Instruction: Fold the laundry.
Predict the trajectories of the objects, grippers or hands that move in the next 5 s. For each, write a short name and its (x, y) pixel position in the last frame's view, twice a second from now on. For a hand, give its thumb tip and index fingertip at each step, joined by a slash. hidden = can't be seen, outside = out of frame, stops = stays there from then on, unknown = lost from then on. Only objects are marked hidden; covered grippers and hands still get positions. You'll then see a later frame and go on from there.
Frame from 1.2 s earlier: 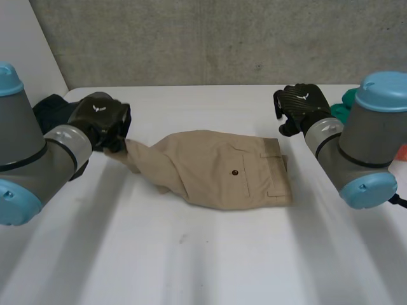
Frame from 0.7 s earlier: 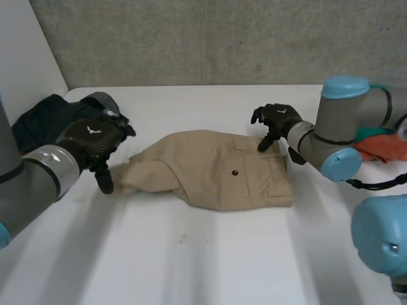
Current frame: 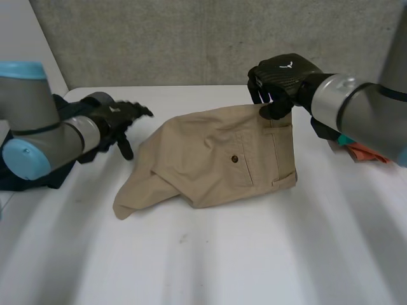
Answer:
khaki shorts: (213, 158) (216, 99) (184, 95) (156, 123) (150, 128) (143, 125) (154, 121) (216, 129) (213, 45) (214, 122) (219, 176)
left robot hand: (129, 157)/(152, 115) outside (137, 122)/(144, 104) (134, 112)/(139, 96) (126, 93)/(130, 79) (118, 73)/(120, 58) (114, 67)/(113, 52) (118, 88)/(120, 75) outside (137, 181)/(143, 169) (130, 193)/(155, 166)
right robot hand: (263, 113)/(257, 102) outside (280, 126)/(273, 91) (249, 146)/(243, 101) (227, 173)/(223, 122) (226, 170)/(227, 135) (243, 142)/(247, 127) (306, 84)/(306, 71) (305, 20)/(307, 12) (297, 131)/(288, 111) (306, 190)/(291, 167)

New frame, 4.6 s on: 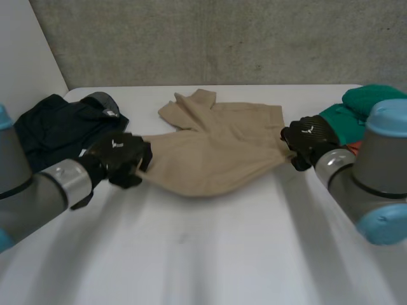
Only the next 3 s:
khaki shorts: (214, 146) (220, 184) (222, 207) (218, 207) (213, 206) (212, 210) (214, 217)
left robot hand: (137, 181)/(143, 169) (128, 197)/(158, 166) (122, 202)/(162, 163) (121, 192)/(150, 162) (120, 182)/(138, 160) (122, 210)/(140, 192) (126, 264)/(150, 246)
right robot hand: (294, 162)/(284, 139) (309, 197)/(292, 174) (315, 218)/(295, 195) (311, 220)/(290, 196) (306, 221)/(285, 198) (310, 233)/(287, 210) (320, 253)/(296, 231)

